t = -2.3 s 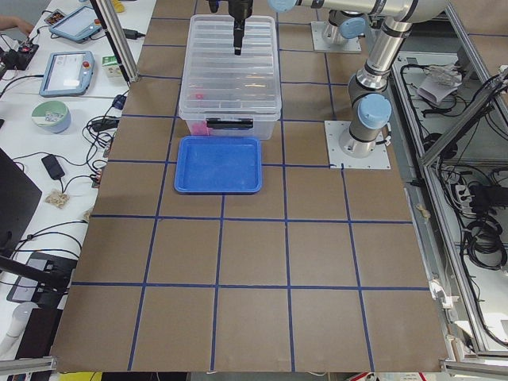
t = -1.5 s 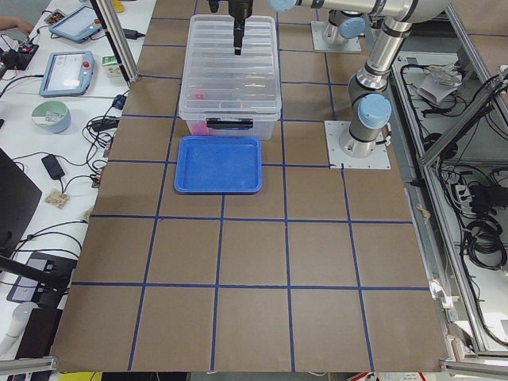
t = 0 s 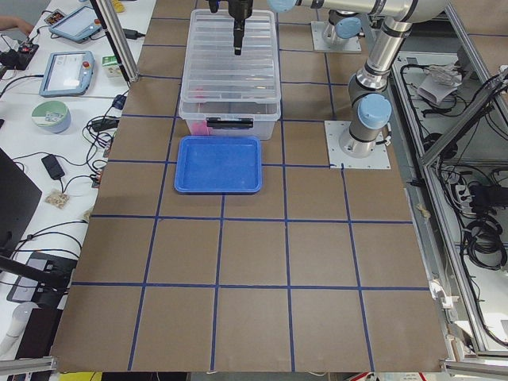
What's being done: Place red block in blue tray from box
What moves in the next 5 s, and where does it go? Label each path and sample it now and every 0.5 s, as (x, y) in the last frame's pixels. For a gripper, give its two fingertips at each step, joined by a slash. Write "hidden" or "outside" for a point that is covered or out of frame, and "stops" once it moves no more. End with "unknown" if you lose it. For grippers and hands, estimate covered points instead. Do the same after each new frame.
clear plastic box lid: (232, 56) (232, 48) (232, 41) (233, 37) (233, 34) stops
robot's left gripper: (237, 55)/(239, 40) (237, 55)/(239, 40) (237, 55)/(239, 40) (237, 56)/(239, 40) (237, 56)/(239, 40) (237, 56)/(239, 40) (239, 66)/(241, 51) (238, 95)/(239, 80) (242, 109)/(242, 93) (247, 116)/(247, 101) (247, 120)/(247, 105)
robot's right gripper: (234, 19)/(234, 6) (233, 10)/outside (233, 3)/outside outside outside outside outside outside stops

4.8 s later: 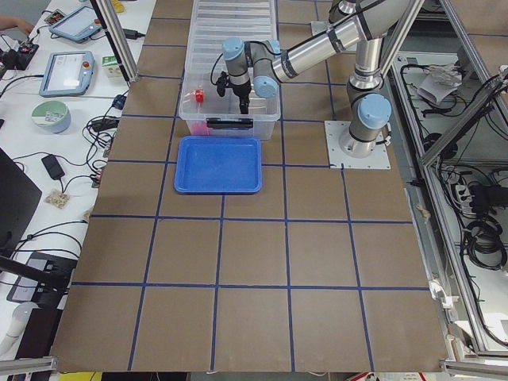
clear plastic box lid: (233, 33) (233, 33) (233, 33) (233, 33) (233, 33) (233, 33) (233, 33) (232, 34) (232, 40) (232, 45) (231, 53)
red block: hidden hidden hidden hidden hidden (231, 102) (227, 135) (224, 159) (225, 163) (225, 167) (225, 167)
robot's left gripper: (247, 119)/(247, 104) (246, 124)/(247, 109) (245, 126)/(246, 113) (243, 123)/(243, 117) (234, 111)/(235, 105) (228, 97)/(228, 90) (222, 137)/(223, 130) (224, 167)/(225, 159) (223, 172)/(225, 162) (215, 165)/(219, 146) (212, 123)/(216, 104)
robot's right gripper: outside outside outside outside outside outside outside outside outside (234, 4)/outside (232, 14)/(232, 4)

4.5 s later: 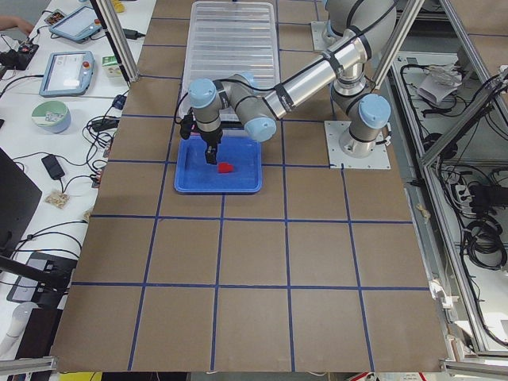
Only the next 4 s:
clear plastic box lid: (232, 45) (231, 53) (231, 62) stops
robot's left gripper: (215, 164)/(219, 145) (212, 121)/(216, 102) (222, 72)/(225, 56) (230, 59)/(234, 44) (235, 64)/(237, 49) stops
robot's right gripper: (234, 4)/outside (232, 14)/(232, 4) (229, 14)/(229, 3) outside outside stops

